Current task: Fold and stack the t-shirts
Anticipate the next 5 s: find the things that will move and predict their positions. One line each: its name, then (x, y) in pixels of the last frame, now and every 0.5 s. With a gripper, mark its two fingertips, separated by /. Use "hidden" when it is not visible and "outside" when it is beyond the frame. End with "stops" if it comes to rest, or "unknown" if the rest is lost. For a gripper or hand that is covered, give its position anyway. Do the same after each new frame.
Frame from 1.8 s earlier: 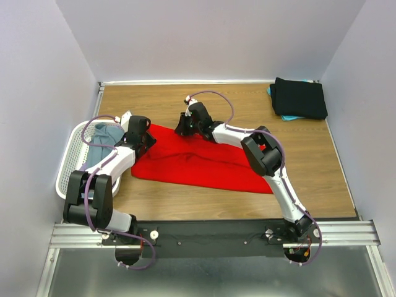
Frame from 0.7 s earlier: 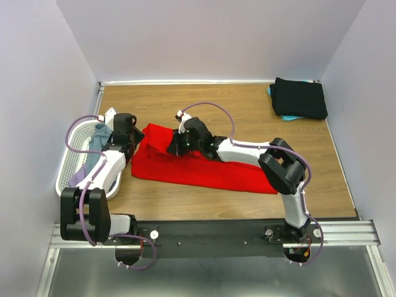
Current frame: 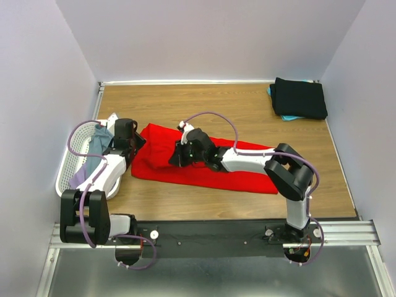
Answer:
robot's left gripper: (139, 141)/(142, 138) (139, 154)/(143, 151) (147, 160)/(152, 156) (151, 163)/(156, 159) (151, 165)/(155, 161) (152, 160)/(156, 157) (152, 157)/(156, 154) (151, 152)/(156, 148) (156, 148)/(161, 145) (160, 153)/(162, 152) (159, 159)/(160, 158)
robot's right gripper: (169, 162)/(169, 162) (176, 167)/(176, 167) (177, 163)/(177, 163) (178, 161)/(178, 161) (179, 167)/(179, 167) (184, 171)/(184, 171) (178, 149)/(178, 149) (186, 148)/(187, 148) (184, 143)/(193, 143) (184, 150)/(191, 150) (188, 159)/(196, 159)

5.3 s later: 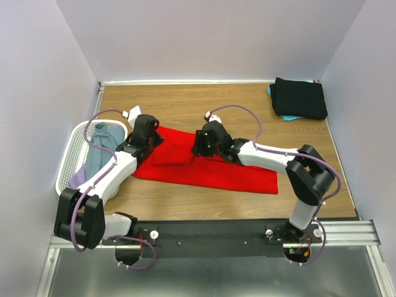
red t-shirt: (200, 161) (201, 161) (208, 158) (209, 159) (209, 160) (209, 160) (204, 157) (192, 153) (179, 148) stops
robot's left gripper: (158, 137)/(160, 136) (177, 155)/(178, 154) (180, 139)/(182, 138) (189, 100)/(194, 99) (174, 99)/(175, 99) (173, 127)/(173, 127) (173, 117)/(173, 117) (176, 106)/(179, 105) (181, 94)/(189, 93) (168, 102)/(171, 101) (166, 160)/(168, 160)
robot's right gripper: (192, 150)/(200, 150) (227, 146)/(235, 147) (239, 159)/(248, 160) (209, 173)/(217, 175) (206, 157)/(215, 157) (226, 166)/(238, 165) (223, 179)/(235, 177) (189, 177)/(200, 178) (176, 171)/(187, 172) (201, 177)/(210, 177) (209, 184)/(215, 183)

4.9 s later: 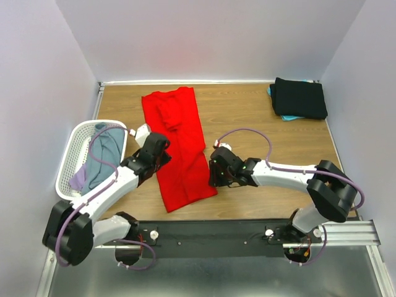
red t-shirt: (179, 148) (180, 148) (182, 150) (183, 150) (183, 150) (183, 150) (183, 150) (183, 150) (183, 150) (183, 150) (188, 153)
robot's left gripper: (166, 156)/(167, 155) (169, 175)/(171, 173) (169, 183)/(172, 182) (171, 187)/(175, 185) (171, 181)/(176, 180) (170, 184)/(175, 182) (171, 190)/(175, 189) (161, 152)/(167, 148) (152, 109)/(159, 106) (165, 109)/(170, 107) (181, 110)/(186, 110)
robot's right gripper: (209, 183)/(215, 182) (212, 188)/(214, 188) (221, 193)/(221, 193) (215, 189)/(219, 188) (191, 200)/(195, 199) (195, 202)/(199, 199) (195, 203)/(201, 200) (209, 174)/(217, 172) (220, 159)/(230, 158) (223, 158)/(233, 157) (225, 158)/(235, 158)

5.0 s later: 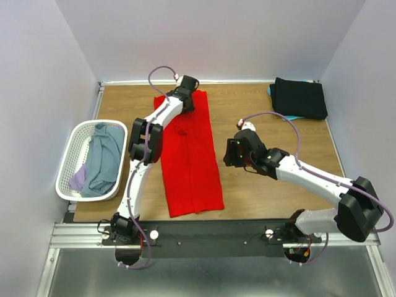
red t-shirt: (189, 153) (196, 159) (198, 161) (198, 161) (198, 161) (198, 161) (198, 161) (200, 159) (203, 158) stops
robot's left gripper: (183, 111)/(188, 110) (205, 117)/(210, 117) (196, 91)/(203, 90) (164, 109)/(170, 106) (162, 116)/(169, 114) (164, 119)/(171, 118) (168, 124)/(175, 122) (177, 129)/(183, 128) (183, 136)/(190, 135) (188, 140)/(190, 140) (193, 137)/(196, 137)
robot's right gripper: (225, 159)/(235, 158) (225, 159)/(235, 159) (216, 137)/(226, 137) (194, 113)/(203, 114) (192, 110)/(201, 110) (197, 117)/(198, 117) (208, 106)/(208, 106) (236, 121)/(236, 121) (254, 131)/(254, 131) (251, 134)/(257, 136) (224, 109)/(231, 111)

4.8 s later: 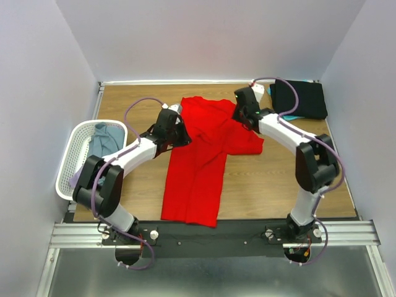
robot's left gripper: (190, 140)/(191, 140) (201, 134)/(205, 134) (200, 133)/(205, 131) (199, 132)/(203, 130) (199, 134)/(203, 133) (200, 134)/(202, 133) stops
robot's right gripper: (235, 114)/(242, 116) (218, 109)/(225, 110) (221, 108)/(228, 109) (219, 109)/(226, 110) (219, 111)/(226, 112) (219, 112)/(225, 113) (221, 114)/(227, 115) (222, 115)/(228, 116) (223, 116)/(227, 117) (225, 117)/(225, 117) (225, 111)/(225, 111)

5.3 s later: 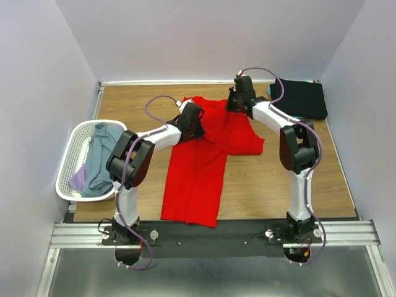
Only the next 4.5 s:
robot's left gripper: (203, 133)/(203, 133) (204, 133)/(204, 133) (205, 133)/(205, 133) (206, 134)/(206, 134) (207, 135)/(207, 135) (208, 135)/(208, 135) (206, 133)/(210, 133) (176, 137)/(177, 136) (174, 140)/(175, 139) (174, 141)/(176, 141)
robot's right gripper: (226, 107)/(226, 107) (227, 107)/(227, 107) (229, 107)/(229, 107) (231, 109)/(231, 109) (232, 110)/(232, 110) (234, 110)/(234, 110) (228, 111)/(236, 112) (205, 132)/(212, 132) (196, 142)/(202, 142) (194, 152)/(200, 152)

